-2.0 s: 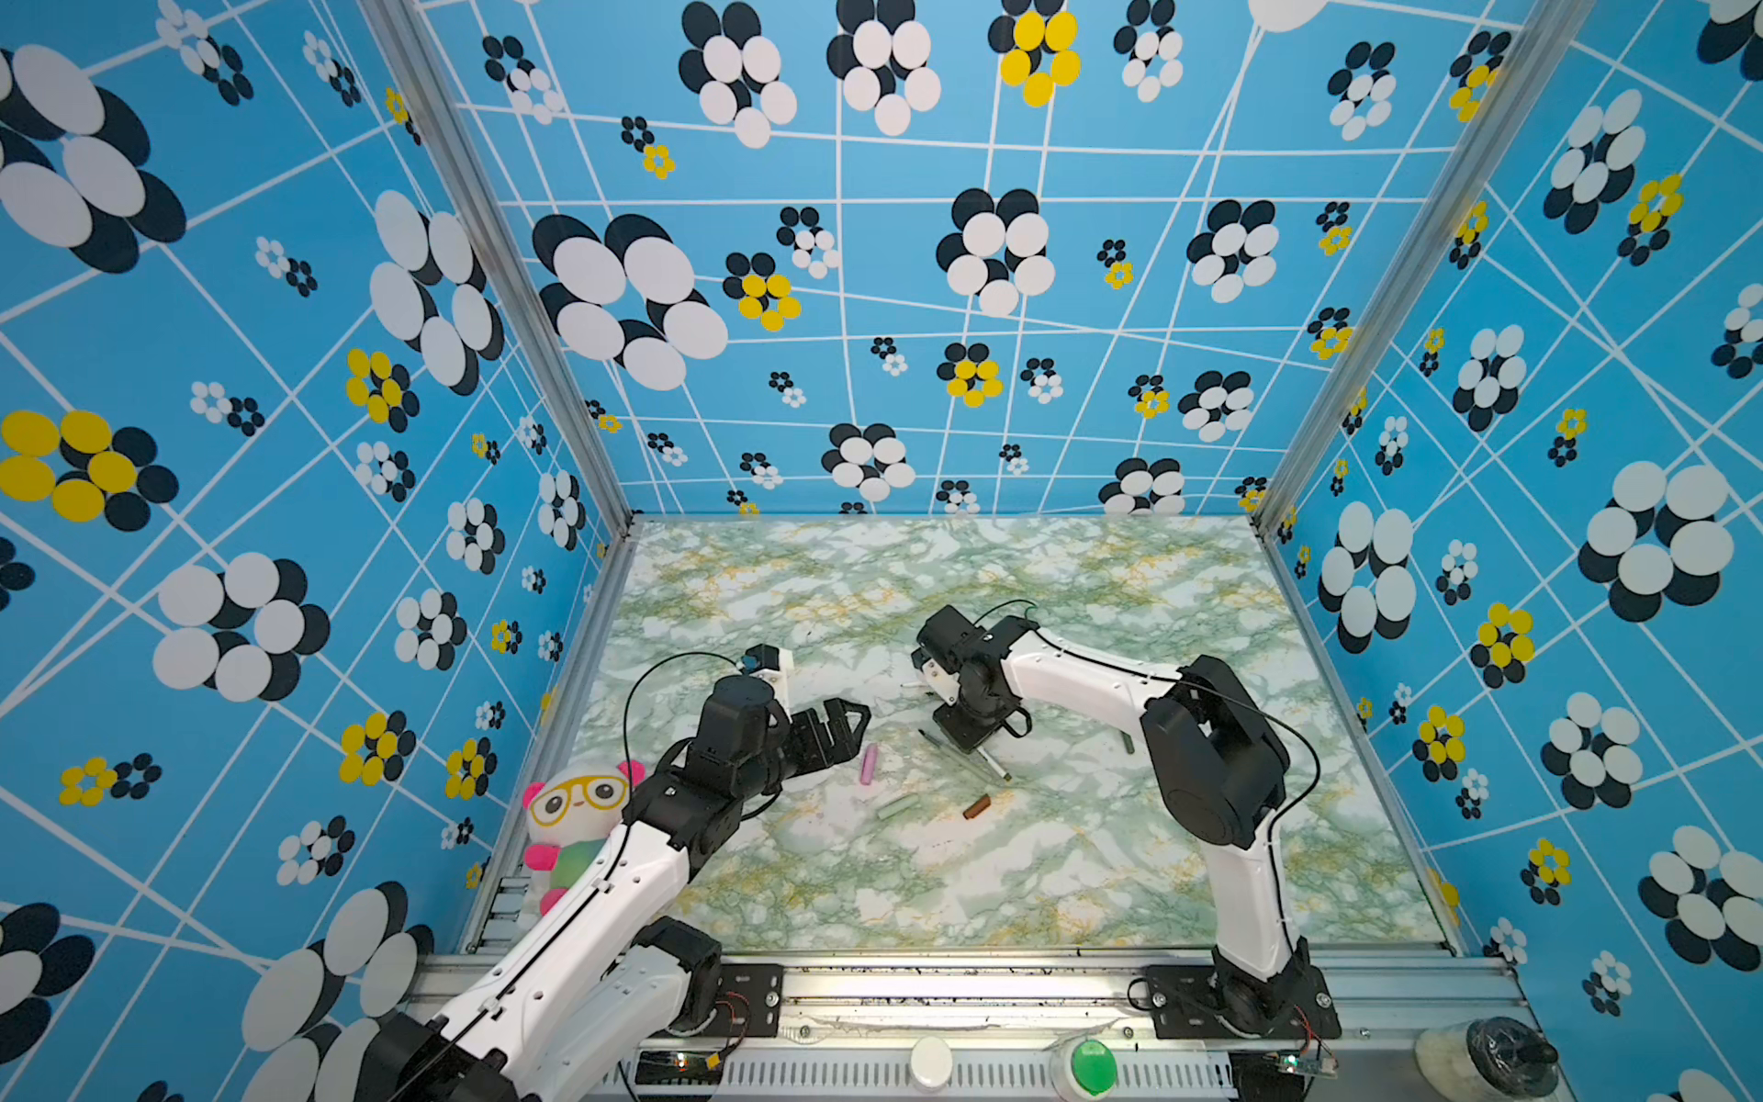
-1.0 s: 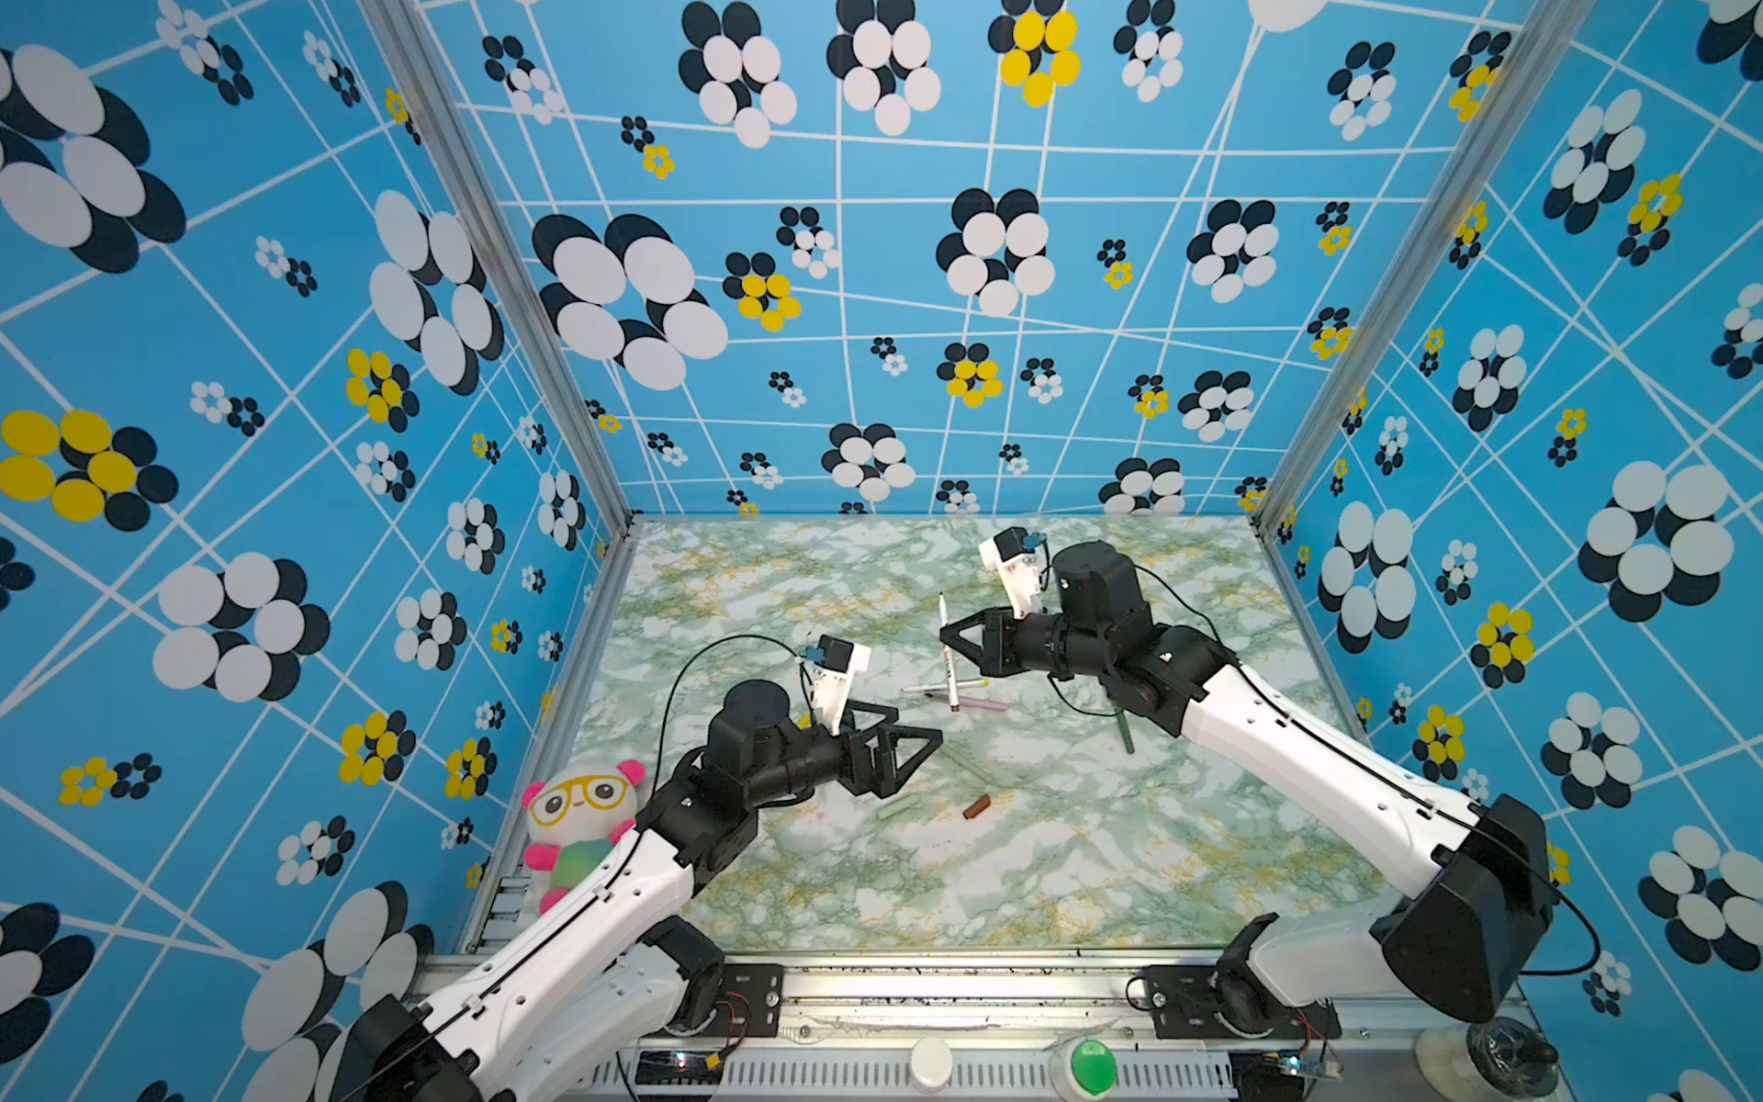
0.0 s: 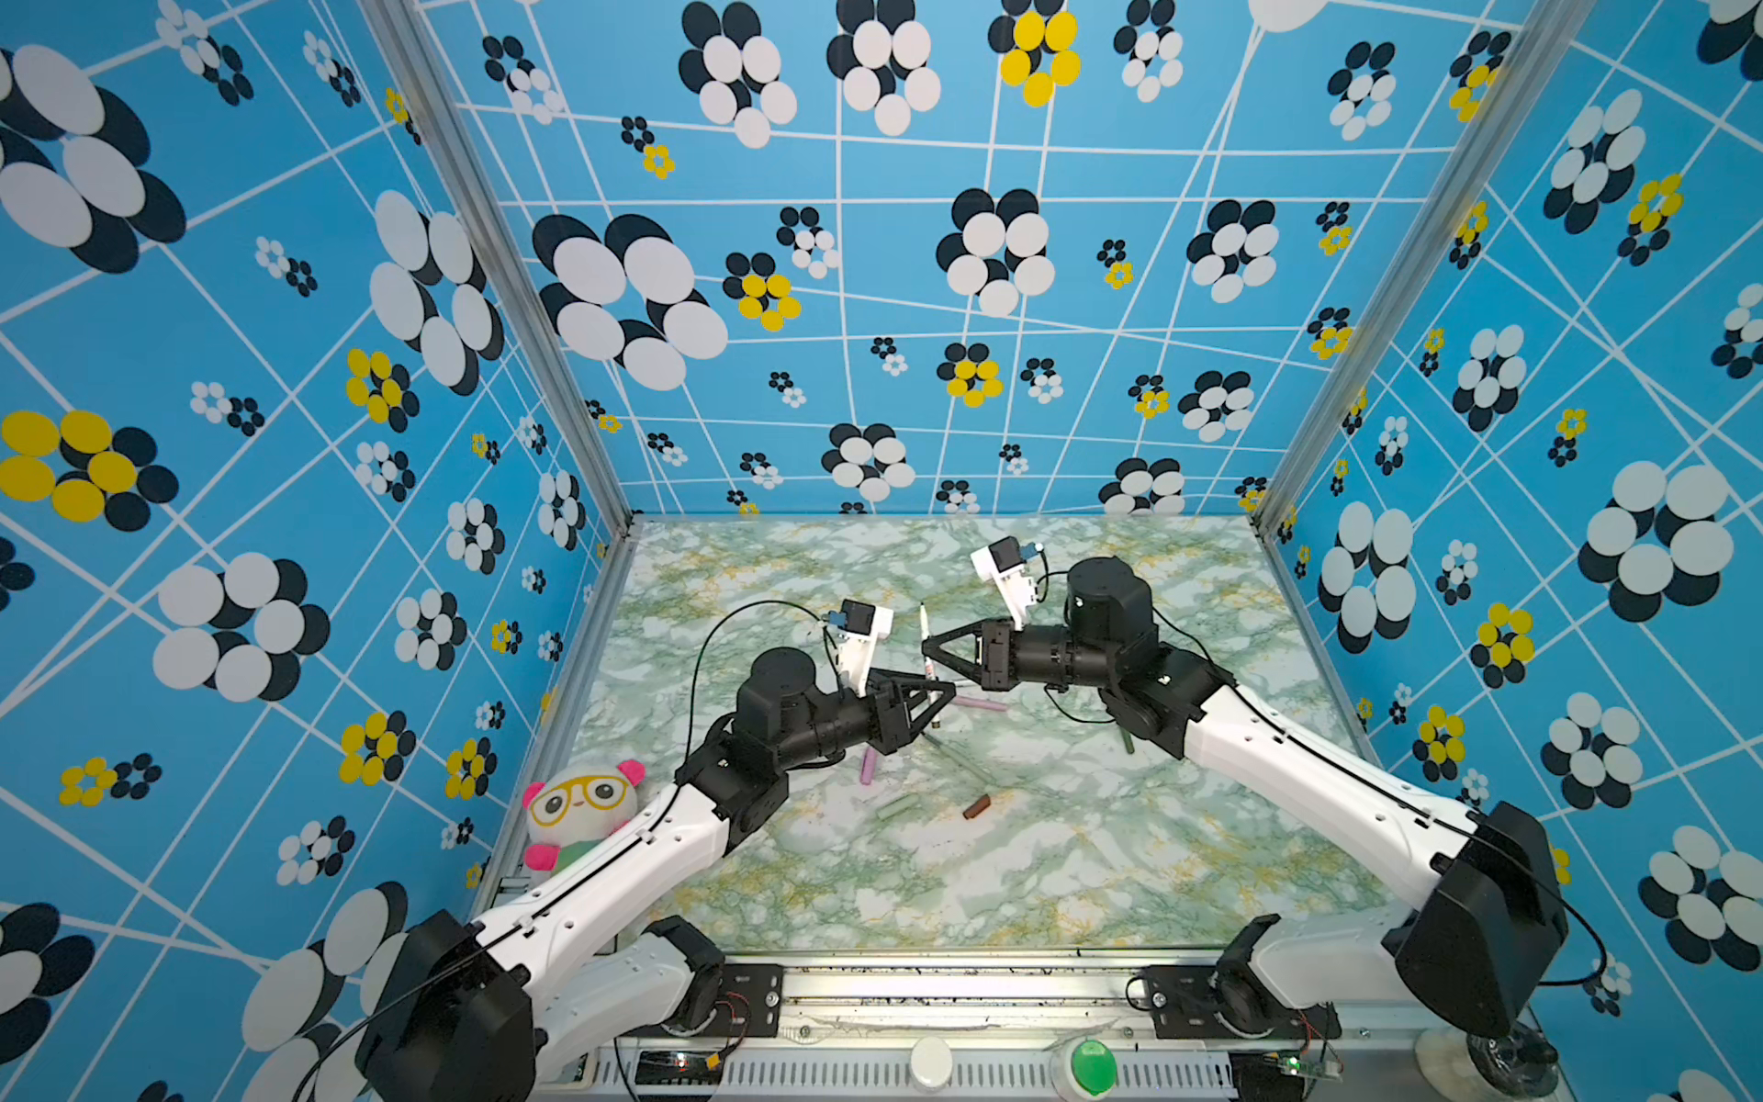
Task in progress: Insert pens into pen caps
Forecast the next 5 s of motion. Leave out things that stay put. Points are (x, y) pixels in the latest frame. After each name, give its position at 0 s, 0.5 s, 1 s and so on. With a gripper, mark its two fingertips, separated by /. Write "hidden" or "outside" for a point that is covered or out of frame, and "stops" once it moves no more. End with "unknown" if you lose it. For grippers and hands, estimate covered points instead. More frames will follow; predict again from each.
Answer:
white pen: (926, 664) (928, 664) (914, 676) (881, 697) (864, 714) stops
brown pen cap: (975, 807) (975, 807) (975, 807) (975, 807) hidden hidden hidden hidden hidden (970, 763) (979, 768)
robot's left gripper: (939, 684)/(954, 691) (946, 685)/(951, 687) (928, 695)/(935, 697) (885, 719)/(893, 721) (871, 742)/(878, 744) stops
robot's right gripper: (923, 647)/(926, 646) (926, 648)/(929, 647) (943, 648)/(956, 642) (966, 753)/(990, 749) (955, 833)/(982, 830) (943, 812)/(971, 807) (948, 807)/(982, 799) (965, 791)/(1000, 785) (952, 771)/(985, 763) (967, 755)/(988, 750) (974, 755)/(984, 752)

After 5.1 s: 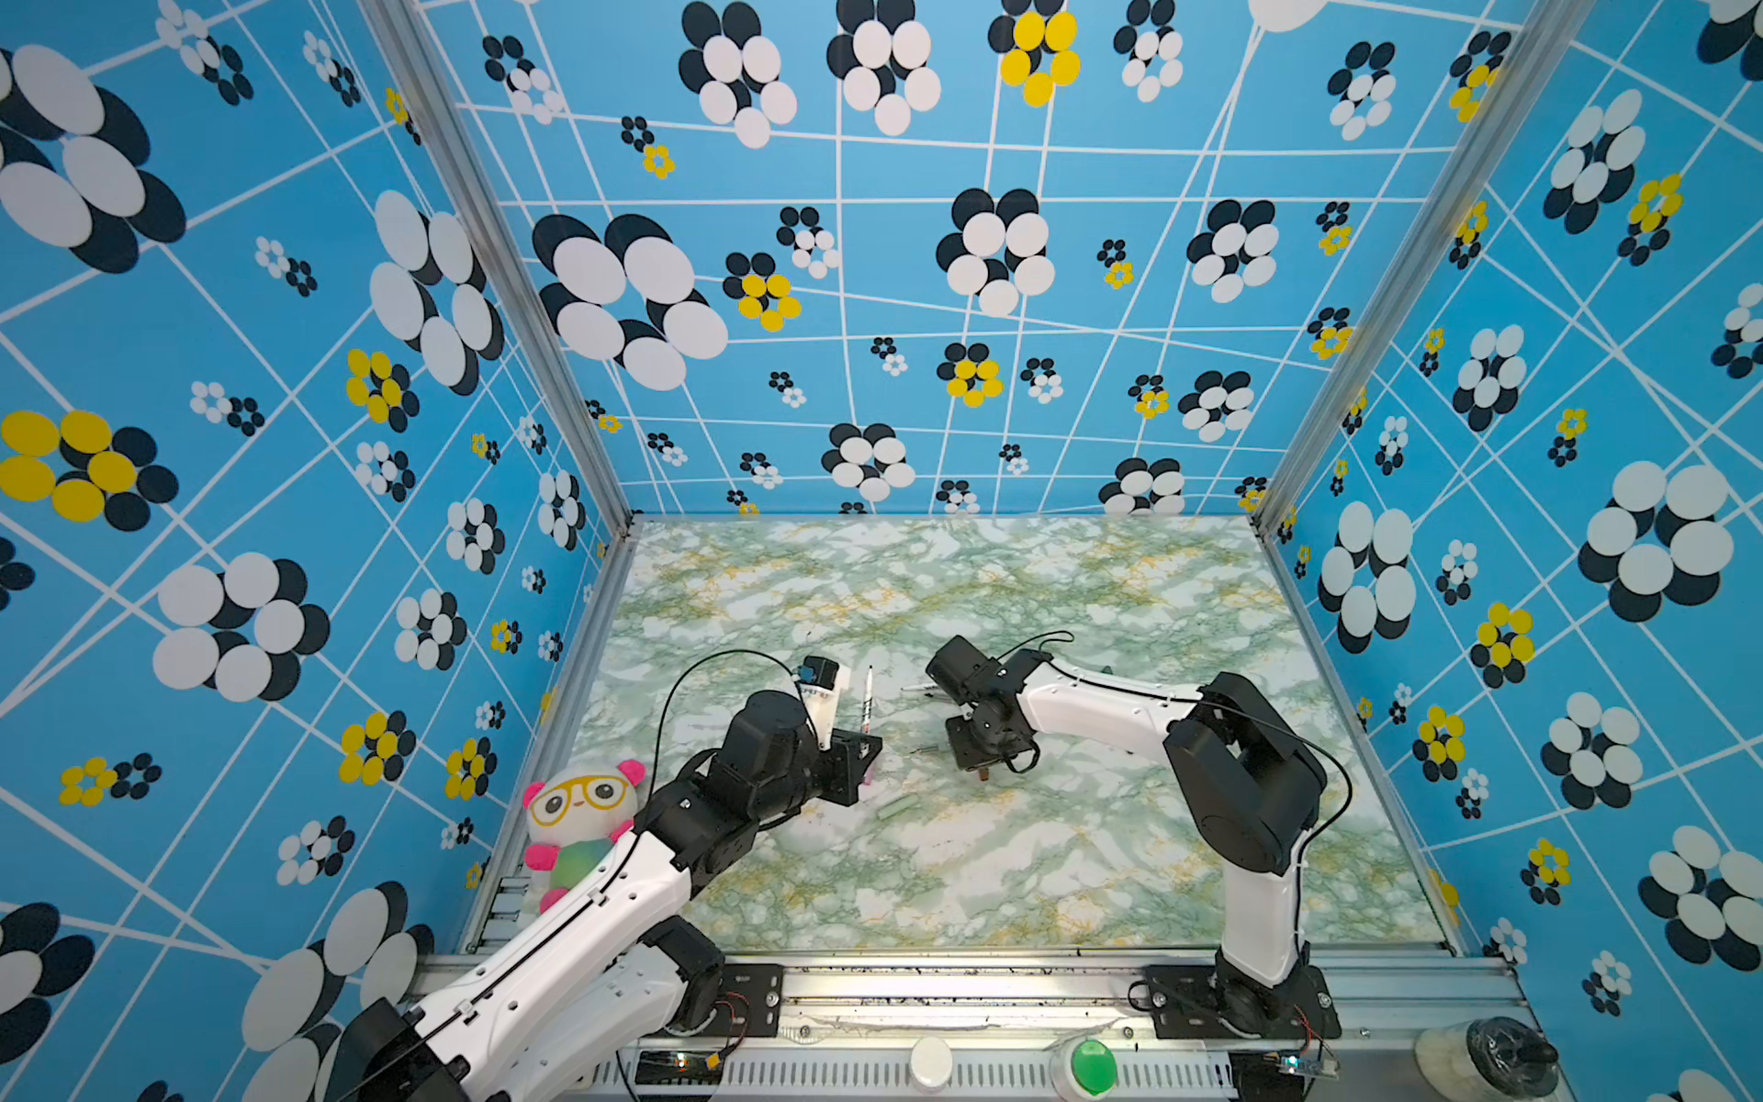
white pen: (868, 716) (871, 716) (899, 718) (944, 724) (955, 722) stops
brown pen cap: (981, 769) (992, 774) (1002, 711) (988, 638) (974, 633) (968, 638) stops
robot's left gripper: (874, 743)/(881, 744) (876, 742)/(883, 744) (908, 749)/(914, 751) (954, 756)/(960, 759) (962, 750)/(968, 753) stops
robot's right gripper: (974, 756)/(985, 753) (983, 759)/(989, 757) (1001, 689)/(1008, 689) (988, 610)/(994, 612) (974, 612)/(979, 614) (968, 617)/(972, 619) stops

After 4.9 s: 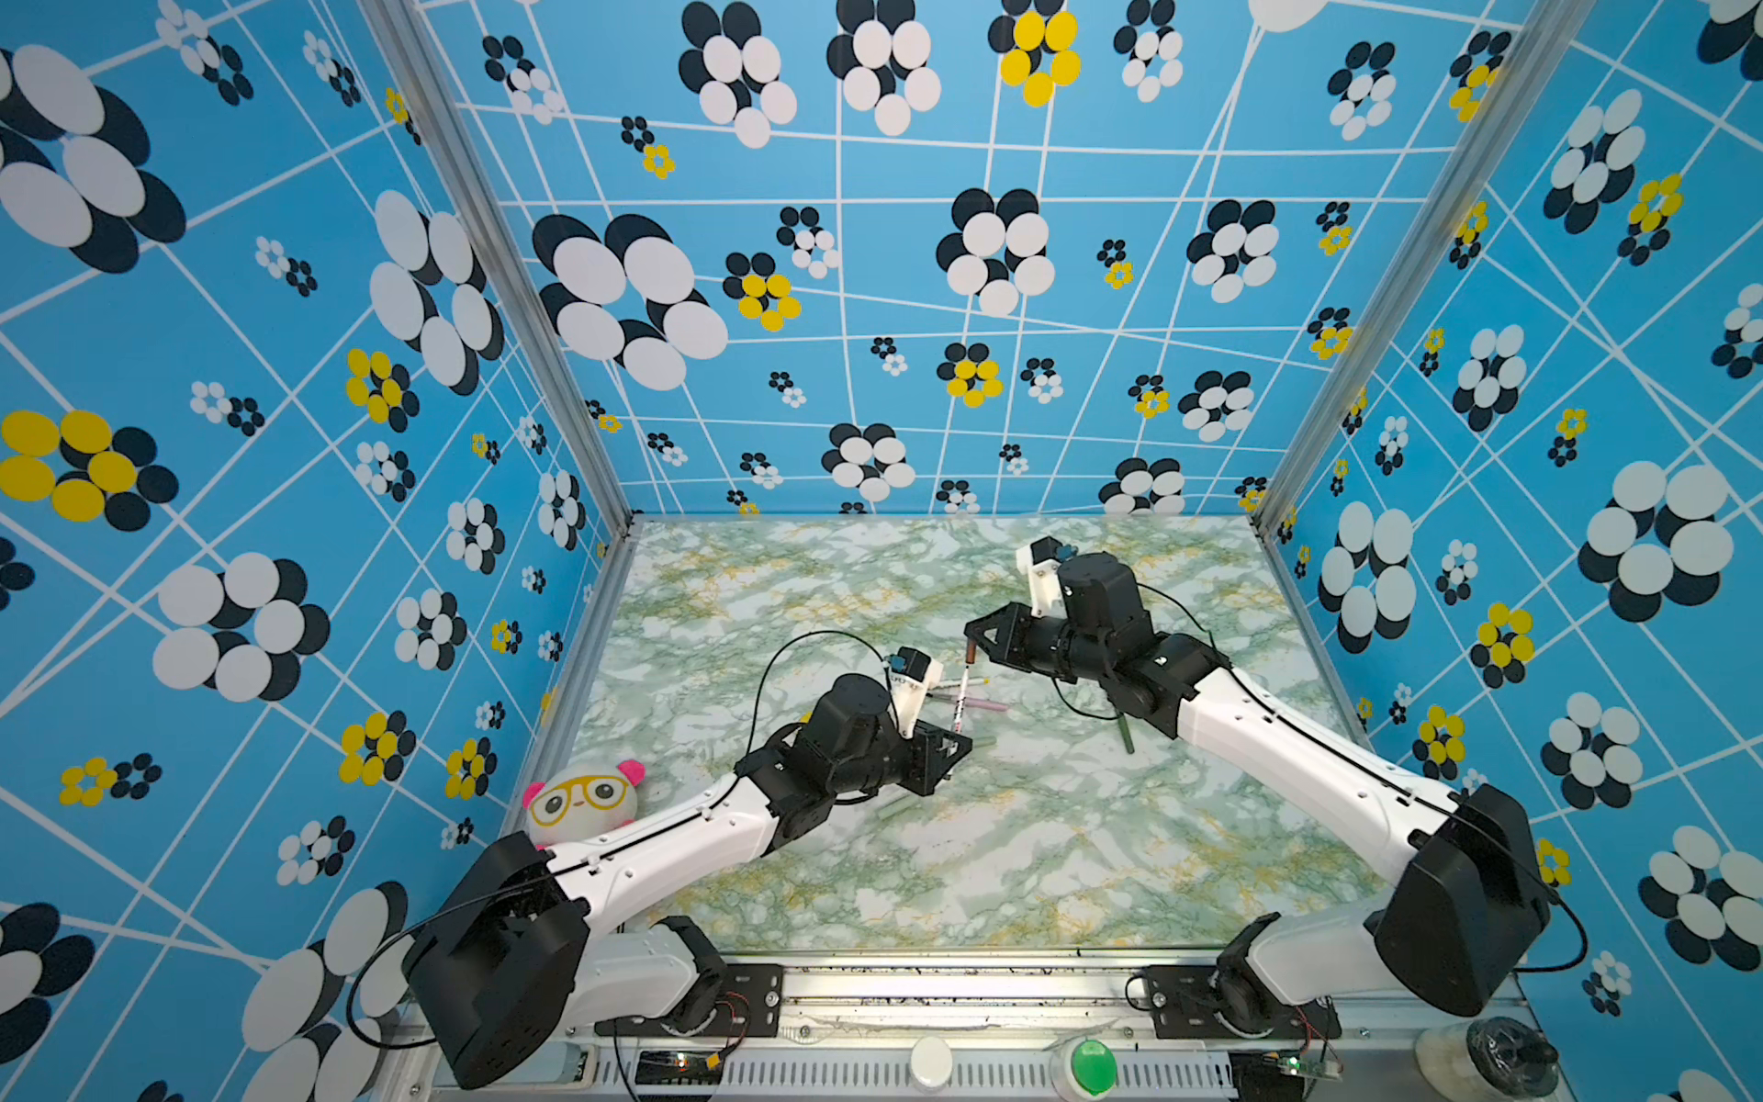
white pen: (959, 714) (959, 714) (958, 713) (955, 710) (952, 706) (948, 703) (944, 699) (938, 693) (938, 687) stops
robot's left gripper: (965, 744)/(971, 746) (965, 743)/(971, 746) (964, 743)/(971, 745) (963, 740)/(969, 742) (961, 733)/(967, 736) (955, 727)/(961, 731) (950, 724)/(958, 728) (939, 714)/(947, 719) (934, 712)/(942, 717) (944, 691)/(952, 696) (946, 684)/(953, 689)
robot's right gripper: (967, 629)/(972, 631) (966, 633)/(971, 635) (960, 637)/(965, 639) (959, 641)/(963, 642) (958, 637)/(963, 639) (957, 636)/(962, 638) (956, 635)/(960, 636) (956, 632)/(960, 633) (955, 633)/(961, 635) (942, 658)/(960, 661) (957, 654)/(983, 658)

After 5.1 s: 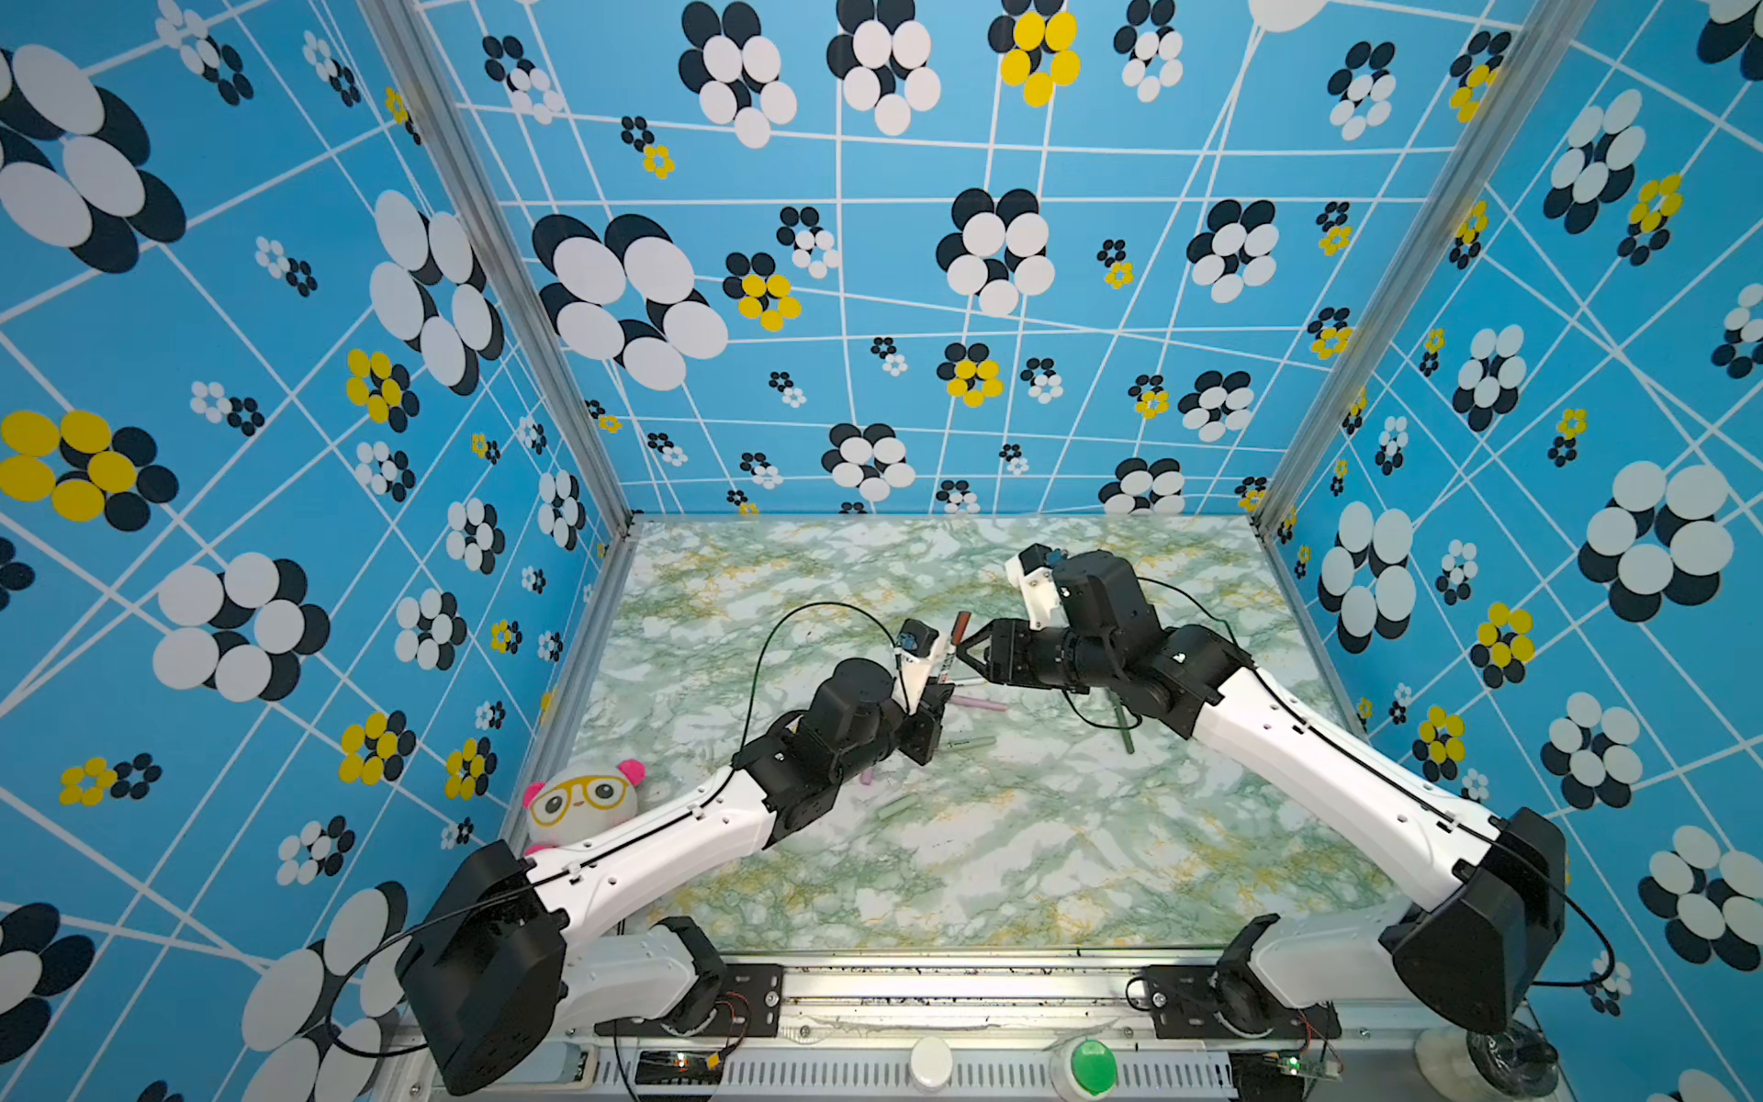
white pen: (942, 675) (946, 679) (952, 682) (957, 676) (963, 660) (969, 642) (961, 639) (957, 644) (947, 657) (924, 642) (931, 643)
brown pen cap: (959, 628) (965, 633) (970, 641) (974, 635) (980, 618) (985, 603) (977, 601) (973, 604) (955, 614) (921, 592) (929, 593)
robot's left gripper: (946, 684)/(953, 689) (953, 691)/(960, 697) (959, 698)/(966, 704) (964, 690)/(971, 695) (969, 670)/(977, 675) (975, 653)/(982, 657) (967, 650)/(974, 654) (967, 649)/(974, 653) (955, 679)/(962, 683) (935, 647)/(942, 649) (946, 650)/(953, 653)
robot's right gripper: (959, 651)/(985, 654) (957, 624)/(982, 626) (962, 621)/(968, 621) (962, 616)/(967, 617) (967, 600)/(972, 601) (974, 586)/(979, 587) (963, 590)/(968, 591) (960, 588)/(966, 589) (947, 617)/(956, 619) (948, 673)/(962, 675) (951, 648)/(966, 648)

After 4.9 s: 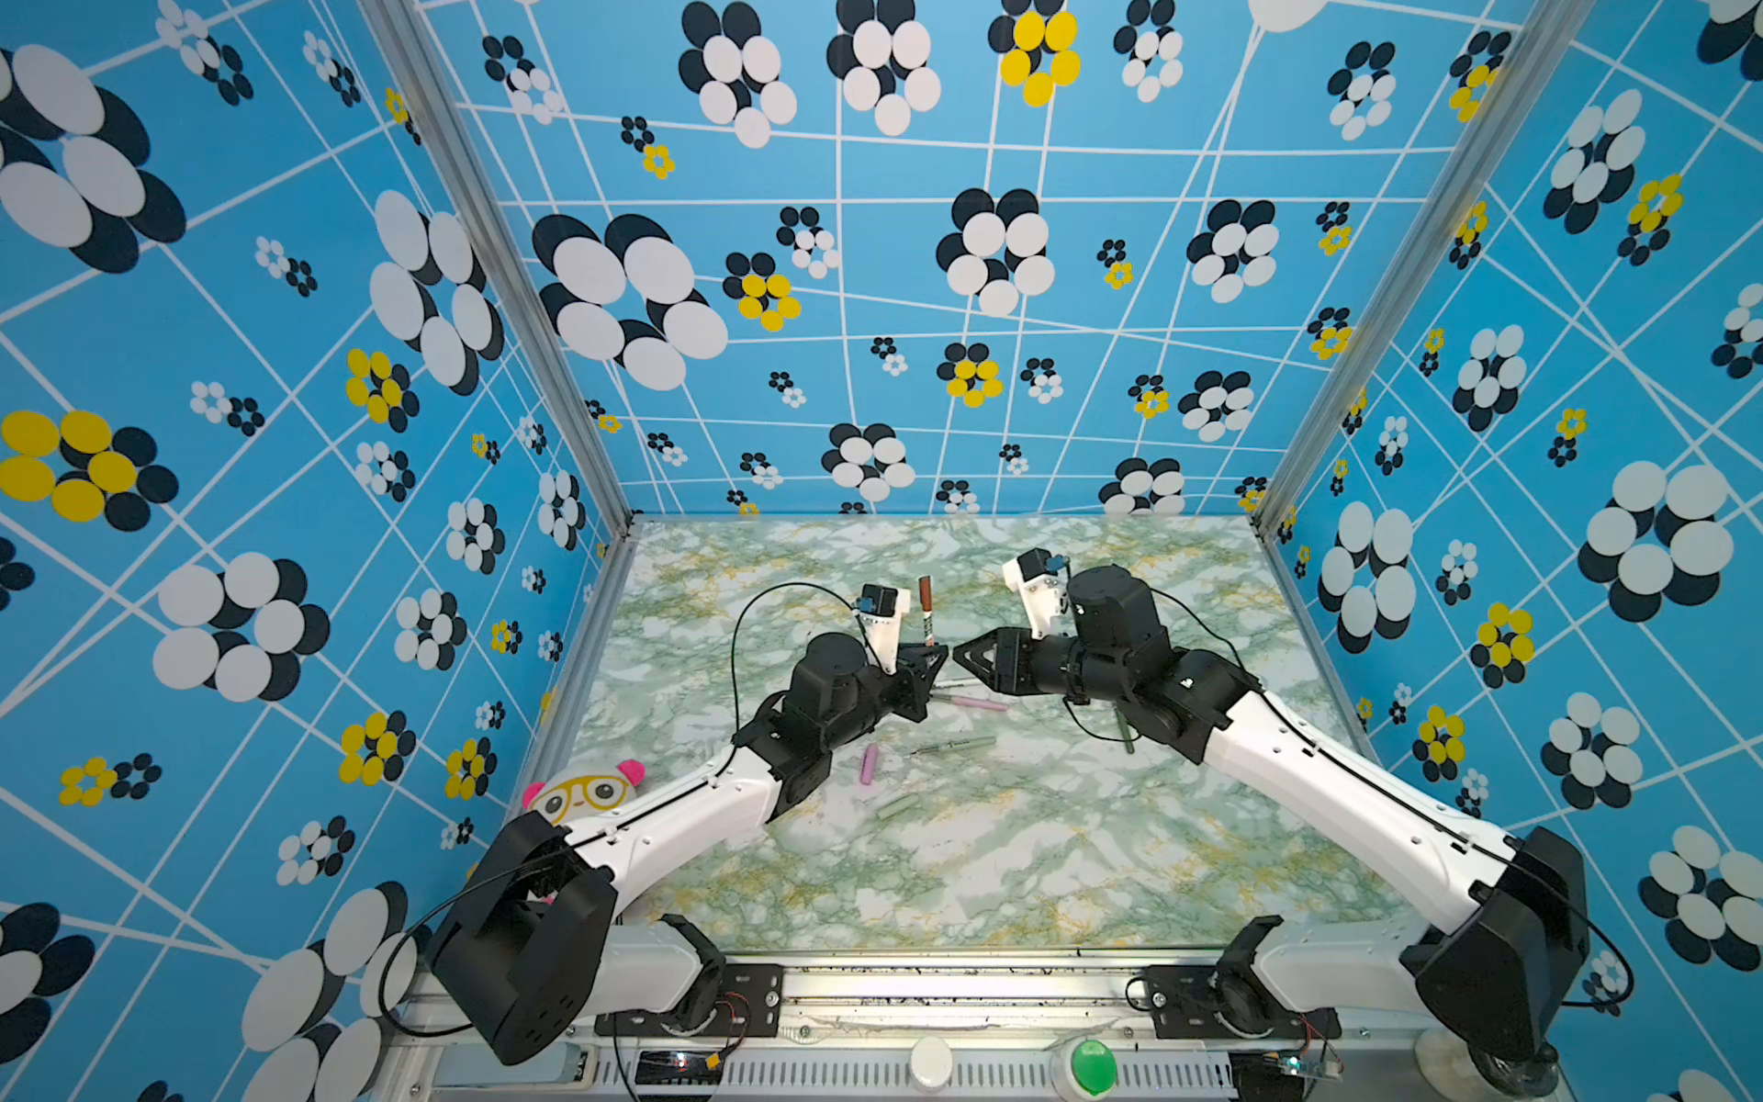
white pen: (928, 642) (942, 647) (947, 643) (954, 644) (978, 638) (1031, 684) (1071, 722) (1085, 724) stops
brown pen cap: (926, 592) (942, 597) (947, 596) (959, 597) (983, 591) hidden hidden hidden hidden hidden hidden
robot's left gripper: (941, 649)/(948, 651) (956, 656)/(963, 659) (960, 657)/(967, 660) (968, 660)/(974, 662) (958, 656)/(986, 666) (923, 676)/(962, 697) stops
robot's right gripper: (955, 654)/(971, 654) (939, 641)/(952, 641) (941, 639)/(949, 639) (943, 636)/(952, 636) (959, 631)/(965, 630) (1035, 662)/(1040, 663) (1068, 713)/(1074, 713) (1080, 720)/(1086, 720) (1082, 717)/(1088, 716) stops

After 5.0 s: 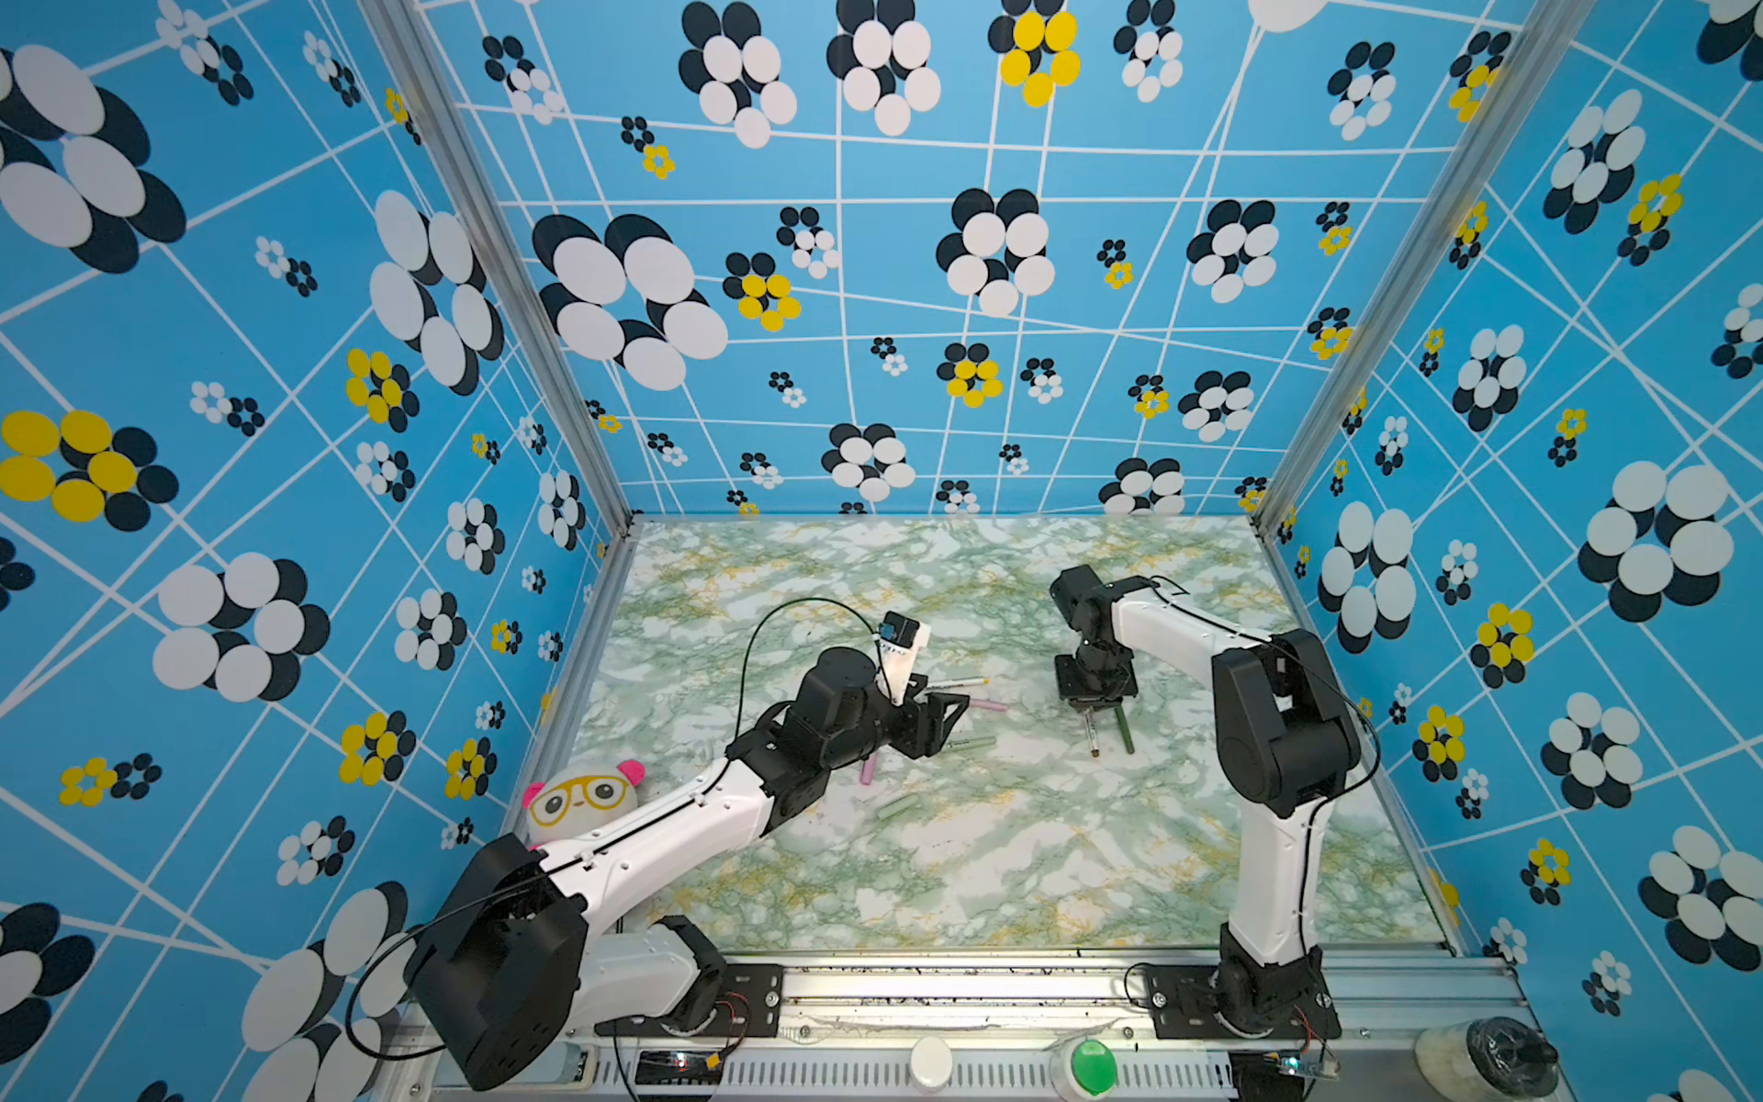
robot's left gripper: (929, 682)/(968, 702) (910, 670)/(958, 692) (862, 688)/(921, 704) (823, 713)/(883, 714) (825, 722)/(883, 721) (825, 722)/(883, 721) (823, 720)/(881, 719) (823, 720)/(881, 718) (825, 720)/(882, 717) (831, 716)/(886, 716) (872, 705)/(917, 723)
robot's right gripper: (1079, 708)/(1094, 708) (1063, 653)/(1086, 654) (984, 690)/(1010, 680) (963, 710)/(993, 692) (949, 704)/(976, 686) (942, 714)/(962, 698) (944, 711)/(955, 701) (949, 712)/(956, 705) (952, 716)/(956, 712) (953, 699)/(957, 695) (940, 631)/(945, 630)

